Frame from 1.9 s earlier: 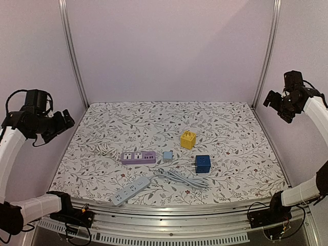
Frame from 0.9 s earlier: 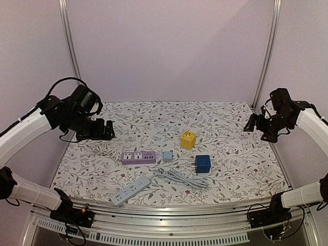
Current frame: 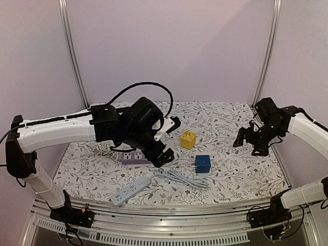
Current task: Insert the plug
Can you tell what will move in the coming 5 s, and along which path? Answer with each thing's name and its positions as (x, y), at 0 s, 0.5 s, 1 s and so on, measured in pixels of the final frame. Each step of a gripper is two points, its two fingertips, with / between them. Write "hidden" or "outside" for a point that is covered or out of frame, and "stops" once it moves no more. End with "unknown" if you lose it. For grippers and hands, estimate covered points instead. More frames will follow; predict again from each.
dark blue cube plug adapter: (203, 164) (203, 164) (203, 164) (203, 164) (203, 164) (202, 163) (203, 163) (204, 161) (206, 138) (195, 145) (197, 139)
robot's left gripper: (157, 141)/(172, 159) (193, 148)/(199, 169) (198, 153)/(201, 173) (195, 154)/(198, 173) (196, 152)/(200, 170) (196, 153)/(199, 169) (197, 158)/(200, 168) (197, 156)/(200, 167) (197, 135)/(203, 142) (185, 145)/(192, 144) (187, 141)/(193, 137)
robot's right gripper: (233, 146)/(251, 154) (243, 153)/(262, 159) (245, 156)/(265, 160) (246, 157)/(265, 159) (245, 158)/(265, 159) (244, 158)/(263, 159) (244, 158)/(263, 159) (243, 154)/(262, 155) (232, 130)/(247, 135) (223, 115)/(235, 122) (214, 115)/(224, 123)

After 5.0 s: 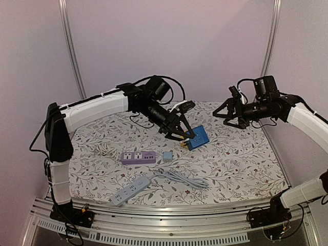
dark blue cube plug adapter: (197, 138) (195, 131) (197, 127) (198, 123) (198, 122) (199, 128) (212, 129) (223, 127) (230, 126) (237, 133) (241, 136)
robot's left gripper: (188, 140)/(193, 136) (186, 135)/(189, 129) (188, 131)/(190, 124) (191, 127)/(192, 120) (191, 127)/(191, 119) (180, 121)/(187, 114) (139, 117)/(155, 118) (112, 148)/(131, 151) (124, 166)/(140, 174) (136, 181)/(147, 190) (141, 180)/(147, 186)
robot's right gripper: (213, 115)/(223, 123) (204, 117)/(210, 127) (196, 120)/(200, 131) (195, 120)/(197, 131) (195, 119)/(196, 128) (196, 127)/(200, 134) (206, 134)/(216, 137) (217, 127)/(229, 128) (224, 126)/(236, 127) (231, 134)/(243, 135) (233, 137)/(246, 138)

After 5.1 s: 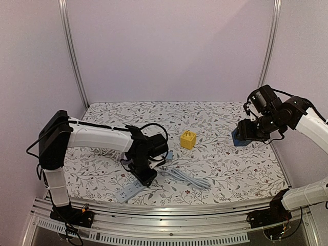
dark blue cube plug adapter: (242, 136) (249, 124) (260, 115) (264, 111) (257, 109) (247, 114) (240, 125) (228, 133) (210, 147) (192, 160) (179, 169)
grey-blue power strip with cord: (135, 188) (158, 181) (166, 181) stops
robot's left gripper: (142, 179)/(149, 185) (167, 173)/(173, 179) (175, 167)/(187, 178) (167, 156)/(184, 171) (156, 154)/(174, 168) (137, 154)/(157, 163) (114, 161)/(136, 164) (107, 172)/(127, 173) (113, 181)/(130, 182) (117, 184)/(133, 185) (116, 185)/(133, 183)
robot's right gripper: (235, 137)/(248, 137) (244, 123)/(257, 124) (255, 114)/(268, 116) (259, 111)/(272, 114) (251, 109)/(264, 112) (241, 114)/(253, 117) (235, 126)/(246, 128) (222, 134)/(234, 131) (205, 152)/(218, 144) (187, 165)/(197, 154) (173, 173)/(185, 164)

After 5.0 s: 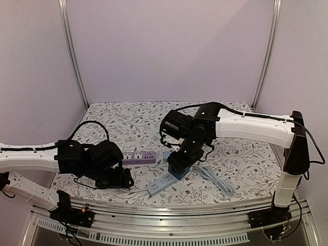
dark blue cube plug adapter: (179, 169) (175, 174) (171, 174) (171, 173) (171, 172) stops
robot's left gripper: (116, 185)/(133, 184) (114, 185)/(132, 183) (113, 186)/(131, 184) (112, 187)/(131, 184) (113, 187)/(131, 186) (113, 188)/(131, 186) (113, 187)/(131, 185) (113, 184)/(131, 183) (111, 181)/(130, 179) (109, 175)/(131, 173) (108, 174)/(130, 173)
robot's right gripper: (174, 173)/(185, 163) (168, 178)/(181, 170) (165, 178)/(177, 171) (165, 177)/(177, 170) (164, 175)/(176, 168) (166, 174)/(178, 167) (167, 171)/(180, 165) (167, 171)/(180, 166) (168, 173)/(180, 167) stops

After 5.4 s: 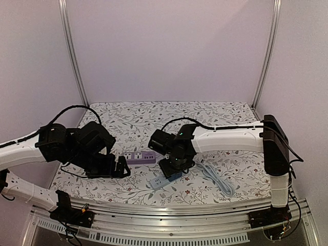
dark blue cube plug adapter: (173, 171) (173, 172) (173, 172) (173, 172) (173, 172) (173, 172) (184, 166) (204, 156) (216, 153) (227, 153) (237, 154)
grey-blue power strip with cord: (169, 177) (169, 177) (169, 177) (169, 177) (169, 177) (169, 177) (180, 171) (200, 162) (212, 160) (223, 159) (233, 160)
robot's left gripper: (108, 174)/(130, 173) (108, 174)/(130, 173) (108, 174)/(130, 173) (108, 174)/(130, 173) (118, 159)/(140, 157) (104, 173)/(124, 169) (102, 173)/(122, 169) (104, 170)/(125, 166) (110, 165)/(131, 162) (121, 160)/(142, 159) (123, 159)/(144, 159)
robot's right gripper: (169, 175)/(181, 169) (170, 175)/(182, 169) (168, 174)/(181, 168) (169, 176)/(182, 170) (169, 176)/(182, 169) (170, 175)/(182, 169) (183, 166)/(195, 161) (201, 158)/(214, 156) (216, 155)/(228, 154) (224, 154)/(236, 153) (234, 158)/(249, 154)

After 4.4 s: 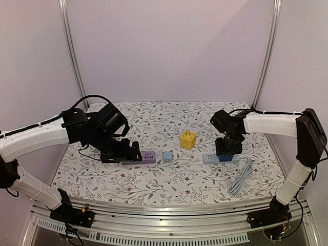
dark blue cube plug adapter: (225, 153) (236, 154) (239, 155) stops
grey-blue power strip with cord: (221, 159) (233, 160) stops
yellow cube plug adapter: (188, 140) (188, 140) (188, 140) (188, 140) (188, 140) (188, 140) (188, 140) (186, 139) (186, 138) (184, 127) (186, 121)
robot's left gripper: (120, 161)/(141, 159) (123, 160)/(144, 159) (124, 159)/(145, 158) (121, 157)/(142, 156) (118, 157)/(139, 155) (116, 157)/(136, 155) (116, 158)/(137, 156) (116, 158)/(137, 155) (116, 152)/(137, 151) (112, 134)/(133, 135) (116, 117)/(134, 123)
robot's right gripper: (221, 154)/(234, 153) (233, 156)/(247, 153) (235, 157)/(255, 150) (214, 149)/(232, 142) (194, 141)/(211, 133) (186, 138)/(201, 129) (182, 140)/(194, 133) (184, 139)/(193, 134) (182, 137)/(192, 133) (179, 121)/(191, 121) (183, 117)/(195, 122)

